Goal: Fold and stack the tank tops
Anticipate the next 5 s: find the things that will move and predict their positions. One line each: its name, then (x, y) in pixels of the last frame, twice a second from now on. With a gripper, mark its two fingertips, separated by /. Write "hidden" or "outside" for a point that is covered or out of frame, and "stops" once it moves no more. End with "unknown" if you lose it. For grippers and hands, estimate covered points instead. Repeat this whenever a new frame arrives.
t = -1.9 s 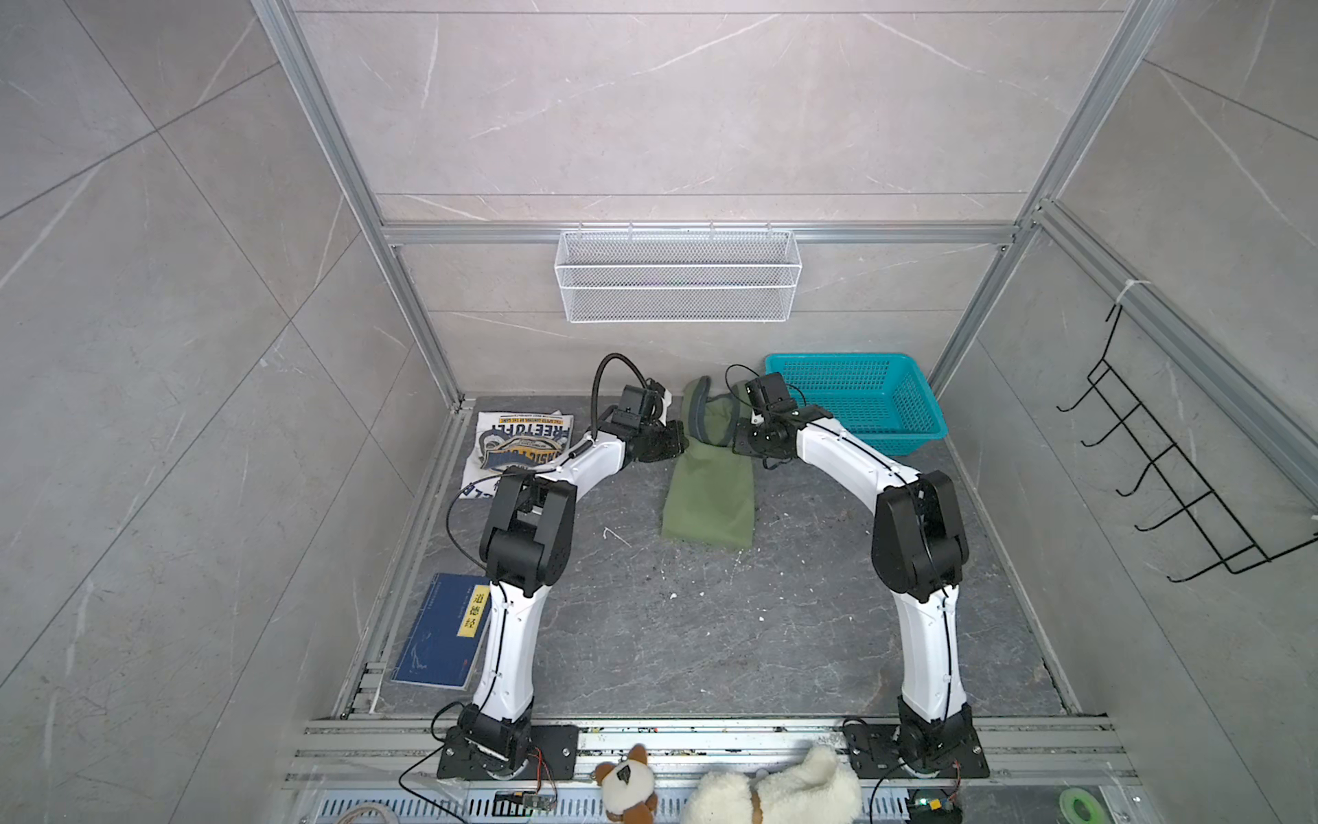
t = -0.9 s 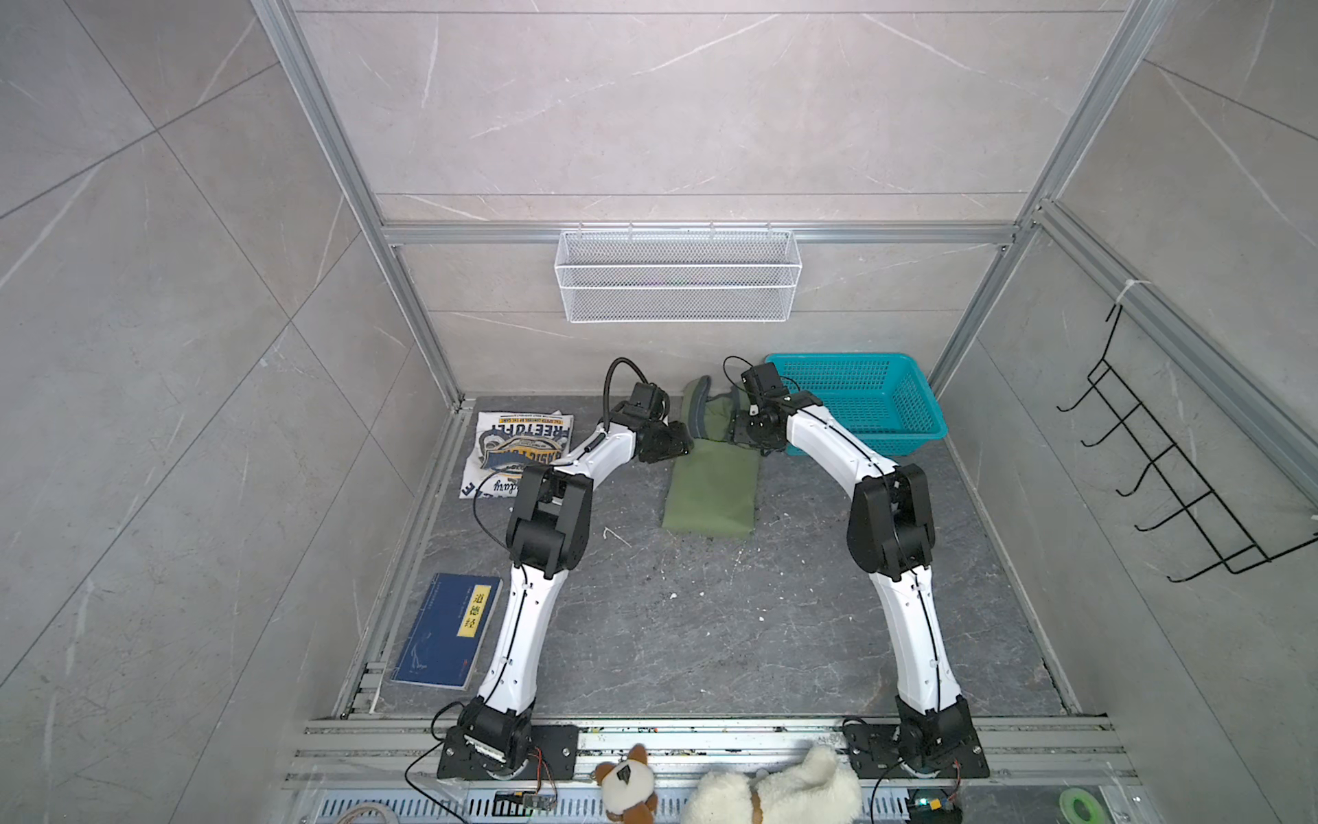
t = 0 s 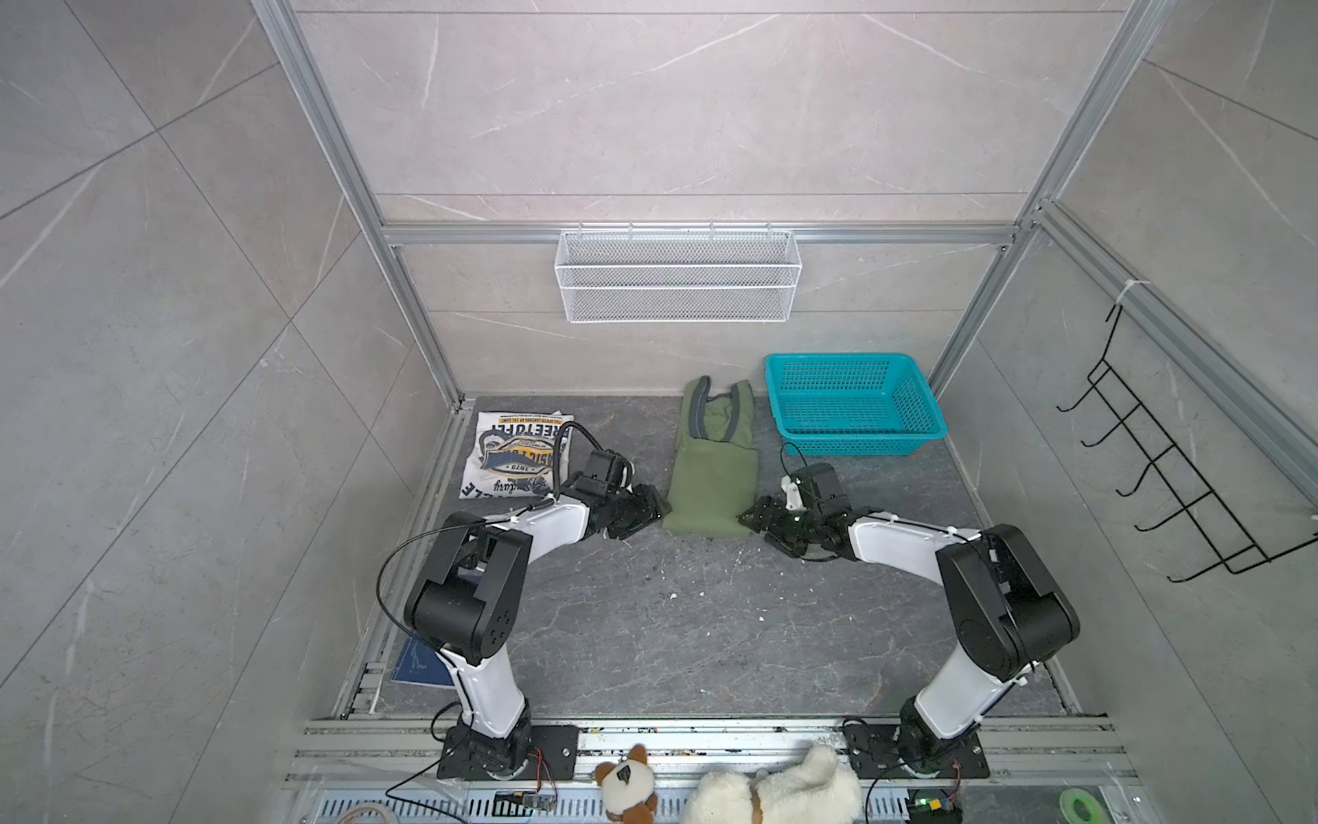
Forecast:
green tank top: (713, 463) (713, 466) (715, 468) (709, 505) (704, 501) (698, 486) (698, 478) stops
robot's left gripper: (651, 517)/(672, 505) (662, 522)/(677, 512) (679, 526)/(683, 523) (684, 566)/(685, 565) (676, 529)/(677, 528) (655, 474)/(656, 473) (657, 443)/(660, 440) (642, 433)/(657, 418) (632, 481)/(653, 465) (648, 493)/(668, 475) (639, 489)/(660, 469)
robot's right gripper: (740, 520)/(764, 537) (735, 531)/(745, 541) (741, 537)/(743, 539) (762, 566)/(763, 567) (761, 523)/(762, 524) (739, 467)/(740, 468) (735, 442)/(736, 442) (725, 421)/(748, 435) (723, 471)/(754, 484) (718, 483)/(744, 495) (719, 484)/(742, 495)

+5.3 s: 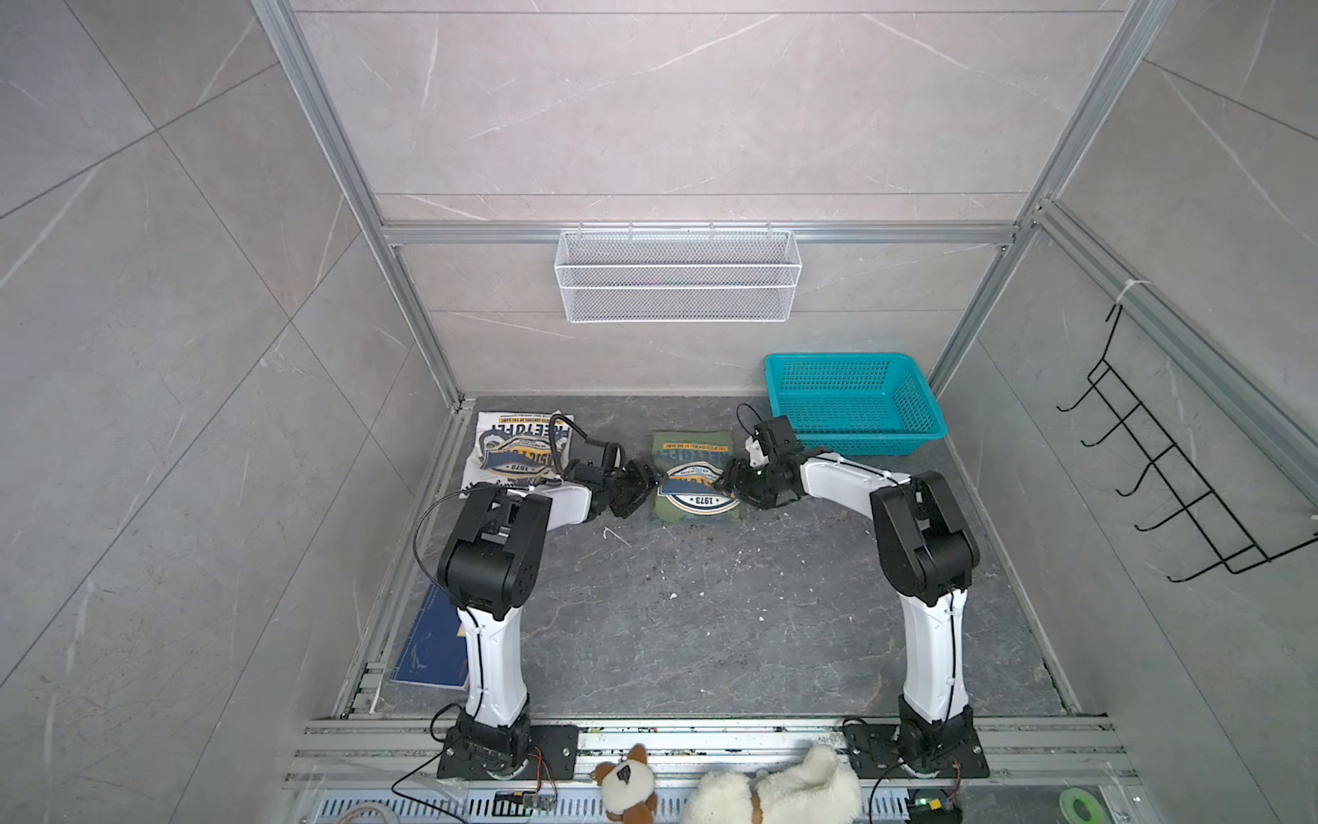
green tank top: (696, 474) (692, 474) (664, 471) (636, 468) (585, 457) (533, 447) (522, 452) (521, 461) (516, 458) stops
robot's left gripper: (650, 492)/(670, 473) (672, 486)/(681, 478) (662, 477)/(664, 476) (619, 453)/(621, 453) (568, 409)/(570, 409) (515, 421)/(518, 421) (484, 457)/(497, 454) (479, 427)/(518, 430) (540, 433)/(577, 447) (548, 437)/(566, 445) (553, 435)/(554, 435)
robot's right gripper: (715, 486)/(738, 497) (707, 488)/(730, 498) (720, 489)/(753, 503) (756, 512)/(792, 524) (773, 529)/(812, 539) (776, 541)/(816, 550) (777, 545)/(817, 555) (776, 549)/(817, 558) (777, 561)/(818, 571) stops

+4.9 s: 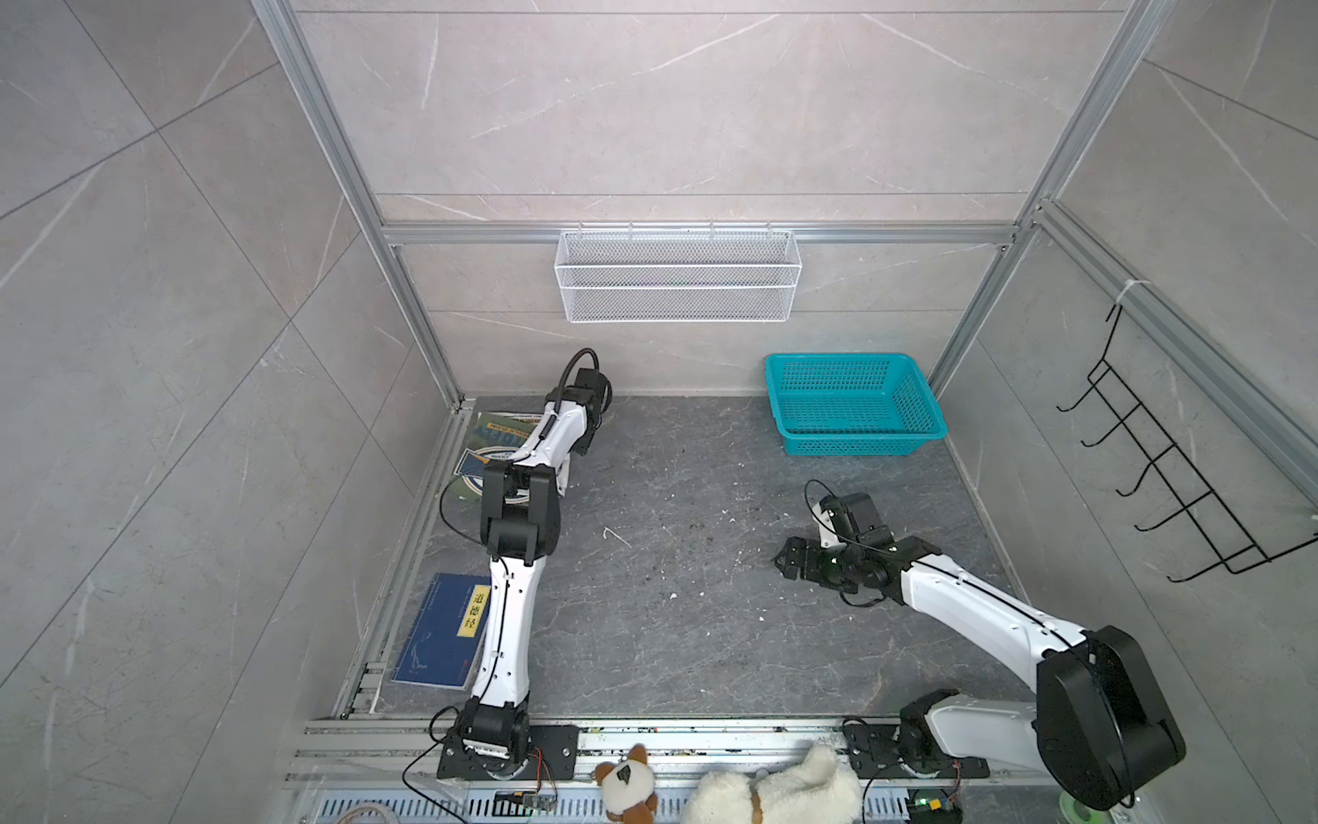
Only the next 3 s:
robot's left gripper: (554, 438)/(555, 438) (536, 391)/(537, 391) (549, 400)/(556, 403) (531, 389)/(575, 400) (457, 457)/(515, 443) (481, 551)/(533, 540) (493, 518)/(542, 512)
robot's right gripper: (776, 563)/(816, 572) (776, 563)/(816, 572) (776, 563)/(817, 573) (783, 561)/(826, 571) (848, 500)/(905, 515) (853, 517)/(907, 526) (830, 511)/(881, 512)

